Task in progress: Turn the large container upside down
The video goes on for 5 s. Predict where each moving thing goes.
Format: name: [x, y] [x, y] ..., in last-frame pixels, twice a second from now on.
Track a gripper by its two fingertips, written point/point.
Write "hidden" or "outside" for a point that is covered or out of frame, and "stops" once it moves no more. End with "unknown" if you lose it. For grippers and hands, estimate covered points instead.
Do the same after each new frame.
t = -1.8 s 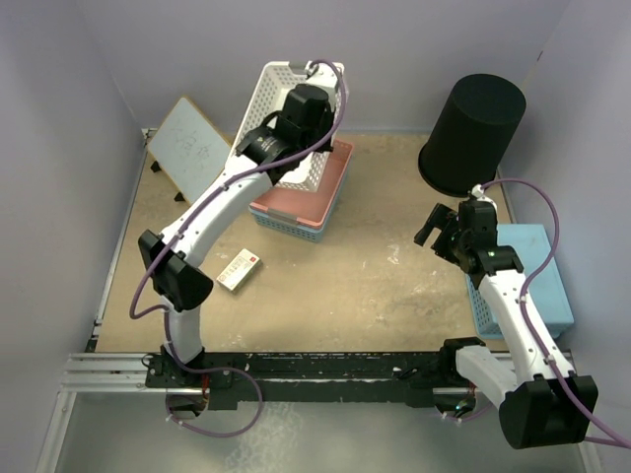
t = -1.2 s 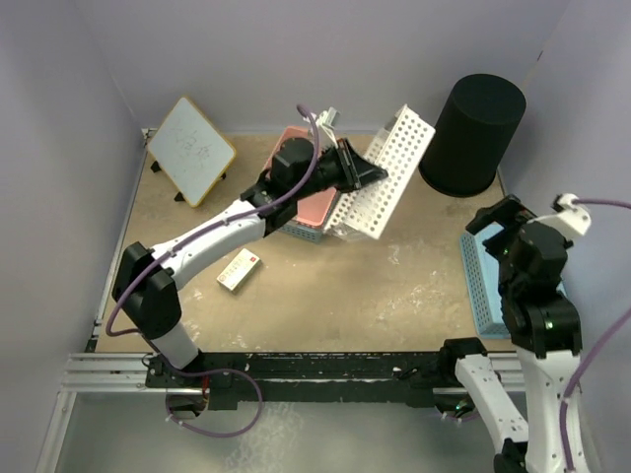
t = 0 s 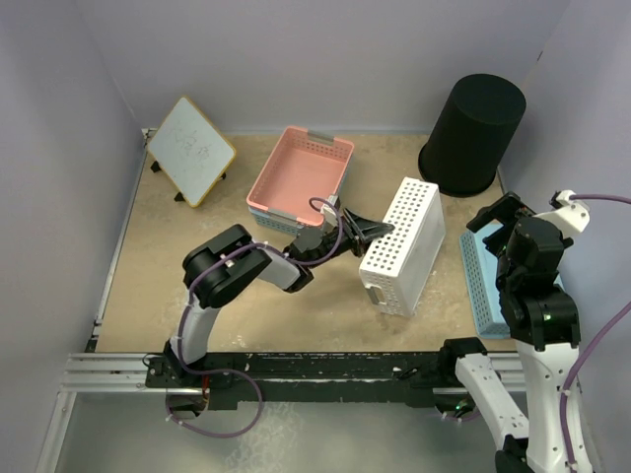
white perforated basket: [403, 246] [402, 246] [385, 261] [385, 261] [379, 258] [375, 256] [375, 255] [381, 229] [386, 194] [386, 171] [386, 171]
robot's left gripper: [393, 235]/[393, 227] [369, 230]/[381, 224] [335, 241]/[352, 238] [324, 218]/[343, 218] [311, 245]/[329, 247] [294, 232]/[313, 233] [270, 224]/[292, 223] [261, 220]/[283, 219] [261, 220]/[283, 219] [257, 222]/[279, 220] [256, 223]/[278, 221]
robot's right gripper: [484, 208]/[518, 235] [476, 209]/[511, 234] [467, 209]/[503, 232] [424, 238]/[458, 251] [395, 243]/[422, 257] [397, 212]/[426, 221] [348, 313]/[370, 303] [356, 278]/[388, 272] [362, 220]/[393, 221] [369, 190]/[400, 196] [349, 172]/[375, 177]

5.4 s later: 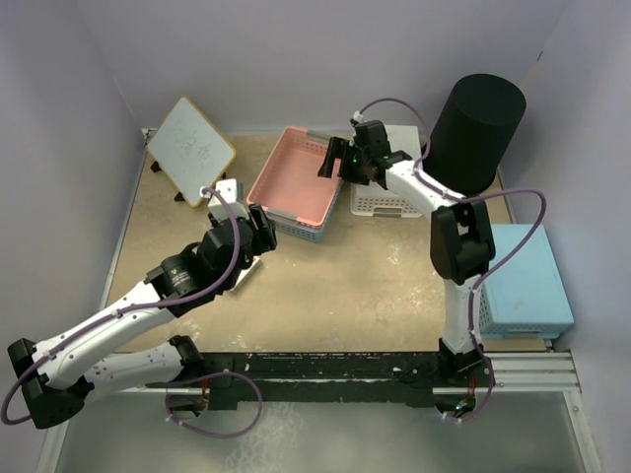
white perforated basket: [386, 171] [386, 171] [389, 171] [399, 169] [409, 167] stops
pink perforated basket: [301, 178] [280, 176] [276, 175] [276, 175] [276, 175] [276, 175] [274, 175] [273, 175] [276, 170] [288, 151] [330, 160]
blue perforated basket: [301, 191] [281, 187] [277, 186] [277, 186] [277, 186] [277, 186] [276, 186] [275, 186] [282, 187] [308, 192] [310, 192]
large black bin: [472, 135] [472, 135] [475, 135] [484, 134] [495, 132] stops
robot's left gripper: [252, 224]/[274, 221] [246, 226]/[268, 222] [241, 227]/[268, 222] [235, 229]/[261, 223] [242, 229]/[268, 224] [273, 198]/[303, 196] [302, 187]/[313, 188] [305, 178]/[322, 180] [311, 184]/[313, 184] [310, 150]/[312, 150] [343, 161]/[345, 161]
robot's right gripper: [319, 175]/[344, 179] [295, 173]/[320, 178] [325, 163]/[350, 171] [350, 162]/[376, 172] [344, 161]/[370, 169] [376, 210]/[408, 216] [406, 234]/[441, 245] [407, 238]/[442, 248] [408, 239]/[443, 249] [410, 238]/[445, 248] [437, 217]/[476, 231]

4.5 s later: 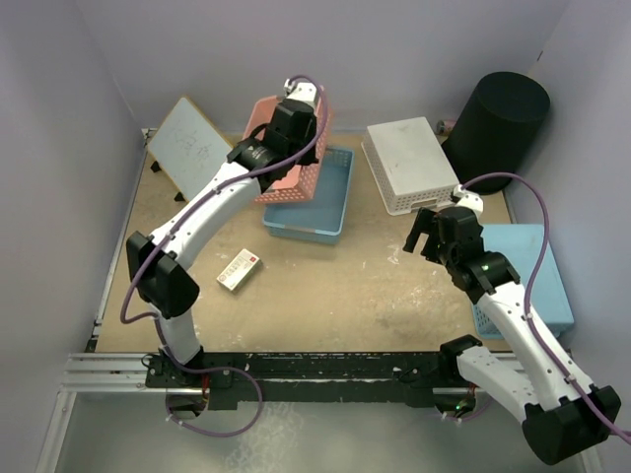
pink perforated basket: [289, 150] [333, 161] [395, 210] [399, 240] [404, 256] [400, 267] [401, 267] [407, 270] [412, 271] [423, 273] [424, 273]
robot's left gripper: [310, 149]/[312, 149] [345, 163]/[347, 163] [397, 213]/[398, 213] [387, 232]/[387, 230] [364, 252]/[373, 245] [349, 255]/[371, 258] [251, 194]/[281, 189] [248, 213]/[278, 209] [254, 212]/[284, 209] [259, 205]/[289, 203] [326, 198]/[351, 202]
robot's right gripper: [410, 238]/[445, 248] [441, 215]/[480, 229] [502, 198]/[543, 224] [498, 198]/[540, 223] [492, 198]/[534, 222] [460, 197]/[502, 213] [350, 247]/[383, 244] [338, 248]/[372, 245] [331, 247]/[363, 244] [351, 253]/[385, 252] [390, 220]/[428, 225]

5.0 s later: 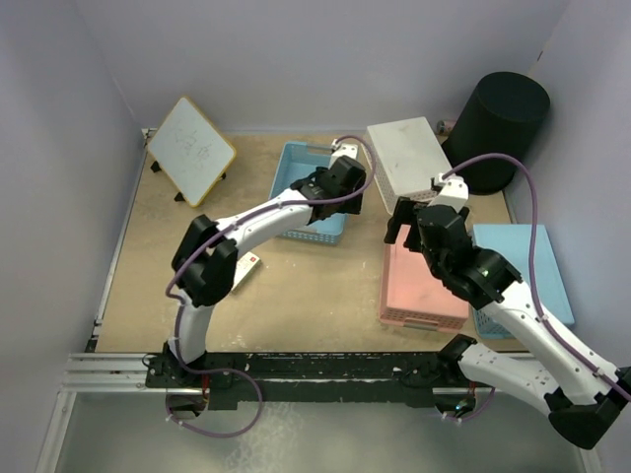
blue perforated basket: [310, 192] [308, 191] [330, 177] [340, 175] [342, 189] [328, 197] [317, 207] [308, 201] [302, 194] stops
robot's left gripper: [329, 198]/[353, 202] [342, 207]/[346, 208] [349, 183]/[351, 183] [343, 169]/[344, 168] [327, 182]/[326, 181] [287, 209]/[291, 199] [238, 197]/[256, 189] [218, 222]/[239, 216] [211, 225]/[233, 217] [202, 214]/[224, 206] [190, 213]/[211, 204]
robot's right gripper: [391, 220]/[429, 226] [396, 227]/[435, 233] [396, 227]/[435, 233] [395, 227]/[434, 233] [395, 229]/[434, 235] [392, 229]/[431, 234] [363, 234]/[399, 234] [314, 241]/[345, 238] [327, 222]/[360, 217] [396, 215]/[434, 219] [393, 225]/[431, 229]

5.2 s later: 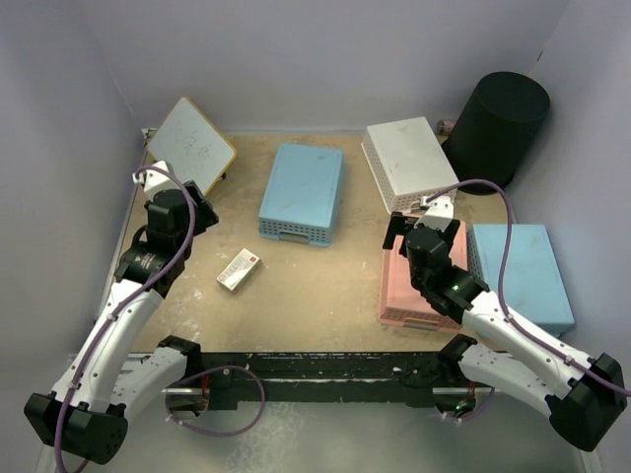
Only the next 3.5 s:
robot's left gripper: [187, 213]/[208, 204] [173, 220]/[193, 208] [167, 222]/[188, 209] [180, 217]/[202, 209] [185, 215]/[207, 208] stops

